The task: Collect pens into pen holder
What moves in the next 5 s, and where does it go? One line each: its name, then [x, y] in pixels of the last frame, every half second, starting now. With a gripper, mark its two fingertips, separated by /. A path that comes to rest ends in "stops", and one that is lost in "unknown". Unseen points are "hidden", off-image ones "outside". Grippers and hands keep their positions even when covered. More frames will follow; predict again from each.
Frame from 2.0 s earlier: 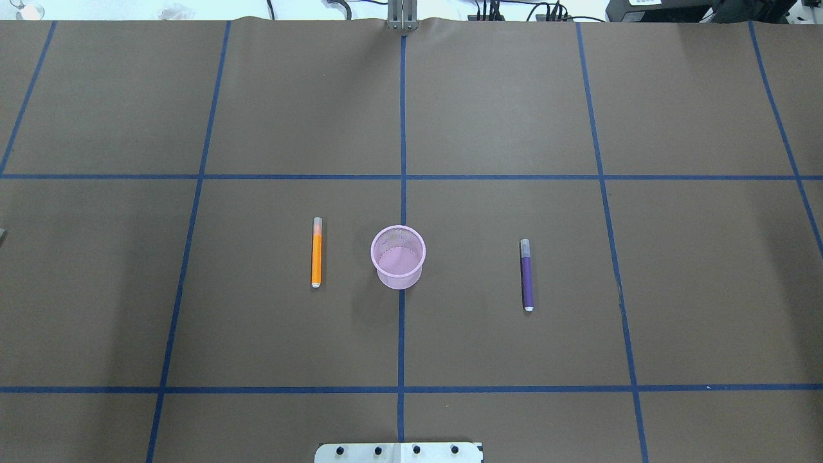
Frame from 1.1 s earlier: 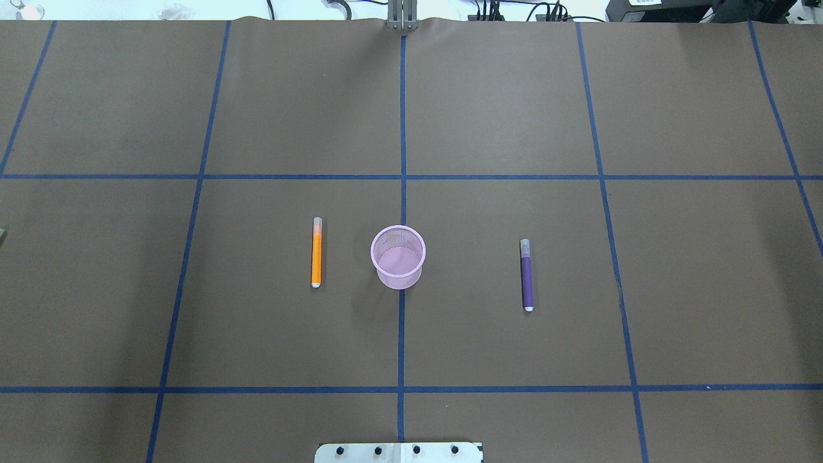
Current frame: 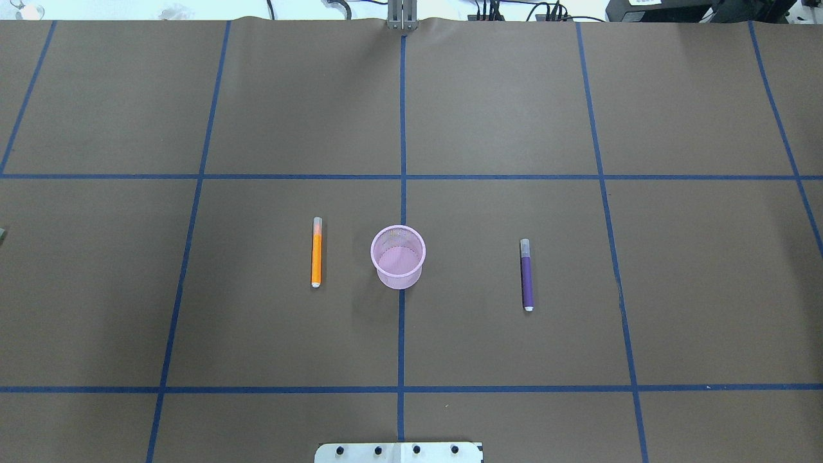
robot's right gripper: outside outside outside outside outside outside outside outside outside outside [791, 132]/[798, 129]

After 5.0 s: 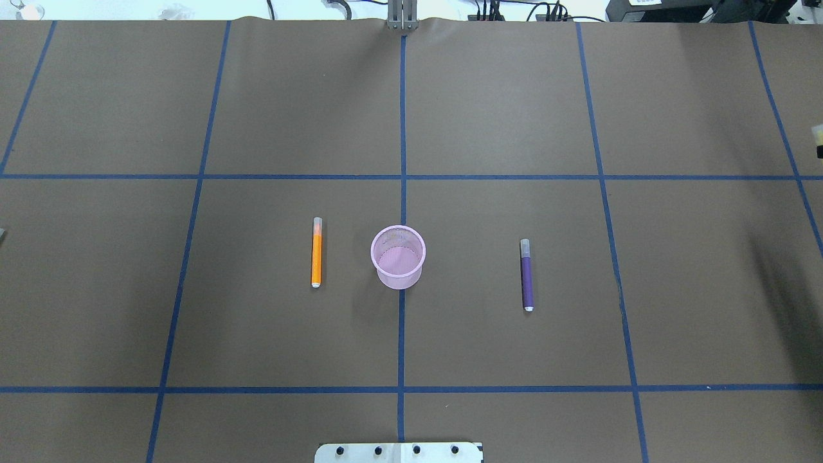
yellow pen: [822, 152] [662, 122] [509, 145] [453, 185] [396, 226] [396, 250] stops
robot's right gripper: [794, 134]/[802, 131] [650, 102]/[657, 99] [493, 134]/[500, 130] [409, 181]/[418, 177] [387, 212]/[396, 209] [376, 219]/[407, 208] [408, 173]/[459, 167] [527, 113]/[579, 113] [664, 71]/[717, 65] [700, 72]/[752, 64] [702, 72]/[753, 64]

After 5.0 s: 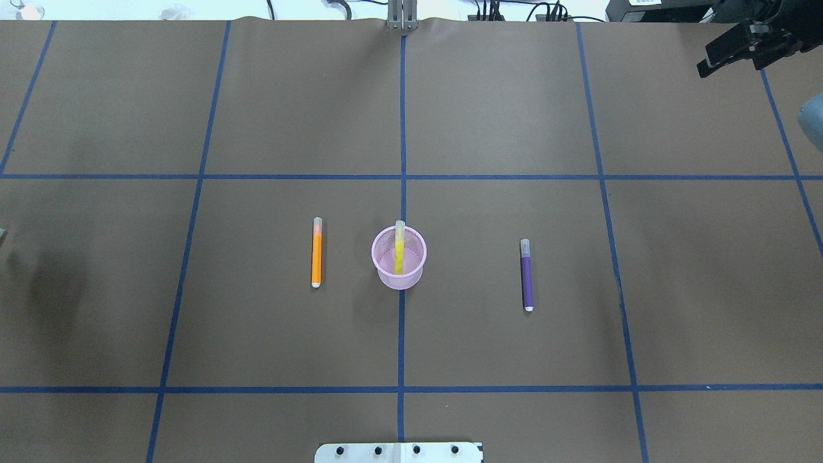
green pen: [1, 235] [1, 235] [1, 235] [1, 235] [1, 235] [1, 235] [4, 233] [31, 211] [87, 162] [251, 187] [375, 209]
robot's left gripper: outside outside/[2, 246] outside/[10, 247] outside/[9, 247] outside/[6, 248] outside/[6, 248] [1, 239]/[8, 242] [55, 181]/[61, 186] [140, 122]/[145, 129] [285, 145]/[289, 153] [404, 198]/[408, 206]

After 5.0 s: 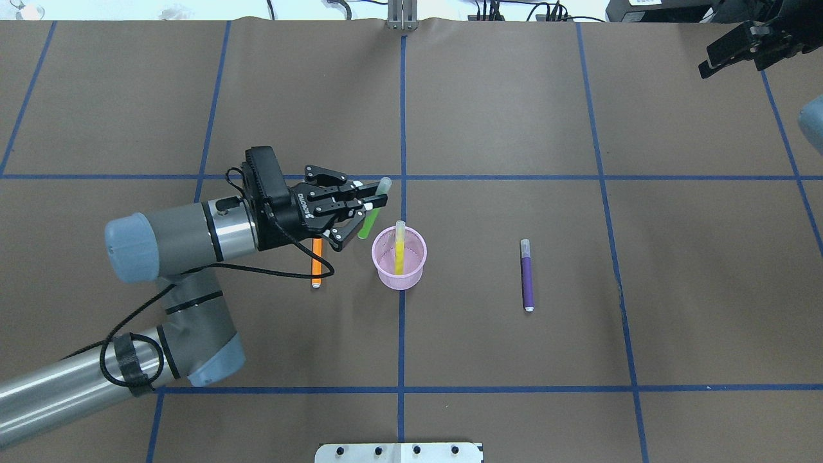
green pen: [374, 208] [404, 219] [402, 241] [393, 253] [392, 253] [396, 252] [400, 250] stops
robot's left gripper: [402, 197]/[407, 206] [421, 203]/[426, 212] [420, 195]/[432, 217] [392, 163]/[417, 207] [328, 133]/[355, 174] [199, 82]/[229, 111] [60, 50]/[97, 67] outside/[29, 77] outside/[23, 78] outside/[19, 85] outside/[18, 87]
robot's right gripper: [703, 72]/[755, 64] [703, 72]/[755, 65] [703, 72]/[755, 65] [701, 71]/[754, 65] [695, 71]/[748, 69] [660, 85]/[713, 88] [606, 126]/[659, 133] [548, 187]/[599, 194] [519, 234]/[565, 234] [516, 252]/[550, 251] [516, 262]/[541, 261]

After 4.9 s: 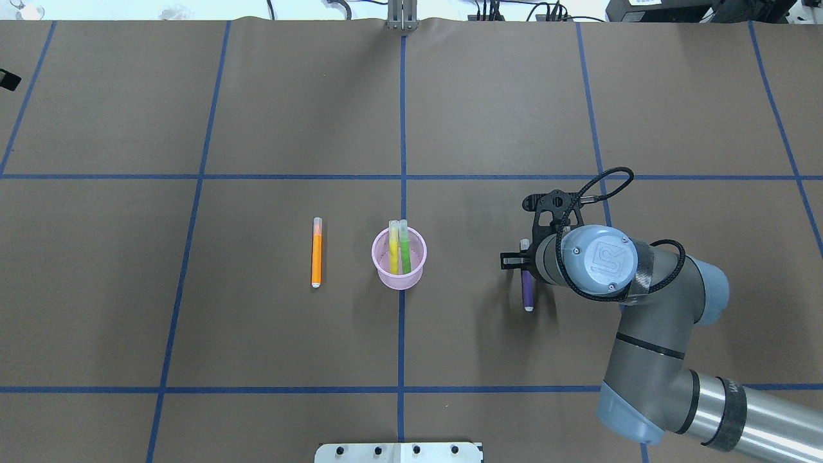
purple pen: [527, 275] [527, 275] [527, 275] [528, 273] [507, 200] [469, 199] [430, 202] hidden hidden hidden hidden
robot's left gripper: outside/[18, 86] outside/[16, 91] outside/[15, 93] outside/[13, 95] outside/[14, 96] outside/[16, 96] outside/[16, 97] outside/[17, 98] outside/[21, 95] outside/[21, 95] outside/[33, 104]
robot's right gripper: [515, 260]/[544, 259] [518, 266]/[537, 265] [520, 267]/[533, 267] [521, 260]/[530, 260] [502, 194]/[512, 194] [454, 170]/[465, 170] [416, 190]/[427, 189] [404, 197]/[415, 196] [403, 207]/[414, 207] [390, 218]/[428, 216] [387, 198]/[439, 196]

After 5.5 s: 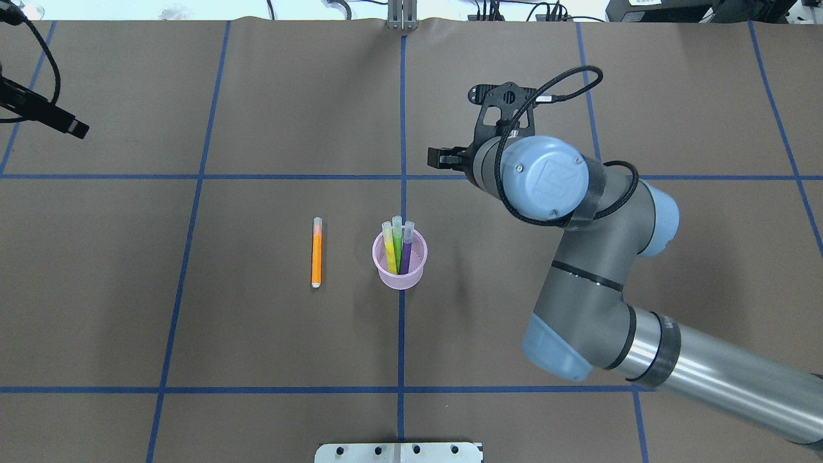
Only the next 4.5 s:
orange pen: [316, 252] [316, 252] [316, 252] [316, 252] [316, 252] [316, 252] [316, 252] [318, 250] [331, 226] [363, 199]
robot's left gripper: [48, 113]/[88, 134] [163, 169]/[209, 178] [243, 212]/[290, 213] [279, 230]/[325, 231] [290, 238]/[332, 239] [305, 246]/[330, 247] [311, 247]/[328, 248] [316, 246]/[325, 247] [326, 227]/[334, 228] [367, 185]/[375, 187]
robot's right gripper: [446, 155]/[497, 157] [540, 117]/[592, 115] [637, 92]/[689, 84] [710, 91]/[759, 80] [724, 97]/[772, 86] stops

